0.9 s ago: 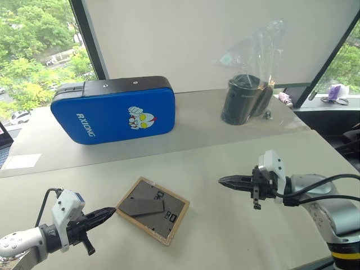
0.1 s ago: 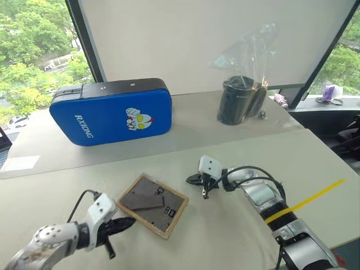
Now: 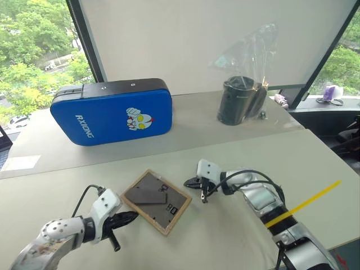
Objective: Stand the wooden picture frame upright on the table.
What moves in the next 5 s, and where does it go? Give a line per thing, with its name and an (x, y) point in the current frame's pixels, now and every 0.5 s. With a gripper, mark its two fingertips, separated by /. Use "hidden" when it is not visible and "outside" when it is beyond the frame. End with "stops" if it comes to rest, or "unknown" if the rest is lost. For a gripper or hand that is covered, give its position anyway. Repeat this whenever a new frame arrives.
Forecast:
wooden picture frame: (157, 201) (160, 199) (163, 196) (165, 195) (165, 195) (165, 195) (165, 195) (165, 195) (163, 194) (165, 194) (166, 195)
left gripper: (138, 213)/(138, 214) (131, 205)/(132, 207) (124, 198)/(125, 200) (120, 194)/(121, 198) (123, 191)/(129, 207) (132, 187)/(137, 213) (145, 184)/(144, 209) (154, 190)/(152, 212) (158, 193)/(153, 211) (159, 198)/(156, 209) (160, 199)/(157, 210)
right gripper: (184, 183)/(183, 185) (195, 182)/(194, 183) (205, 180)/(205, 181) (214, 179)/(213, 183) (210, 176)/(207, 191) (203, 176)/(200, 201) (194, 195)/(192, 206) (185, 197)/(184, 200) (186, 193)/(185, 196) (194, 170)/(193, 174) (166, 173)/(160, 184)

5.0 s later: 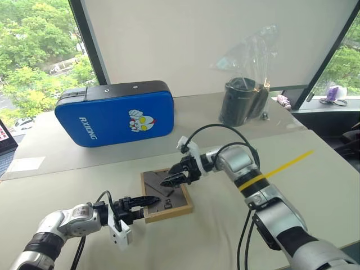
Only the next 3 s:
wooden picture frame: (166, 195) (168, 195) (168, 194) (168, 193) (167, 190) (177, 179) (190, 166)
left gripper: (160, 199)/(157, 210) (163, 199)/(159, 210) (162, 199)/(159, 209) (163, 197)/(160, 208) (161, 191)/(157, 205) (147, 187)/(151, 205) (129, 183)/(144, 205)
right gripper: (166, 173)/(160, 184) (154, 177)/(152, 181) (199, 167)/(196, 186) (184, 175)/(188, 199) (180, 182)/(182, 197) (191, 174)/(192, 179) (205, 163)/(206, 157)

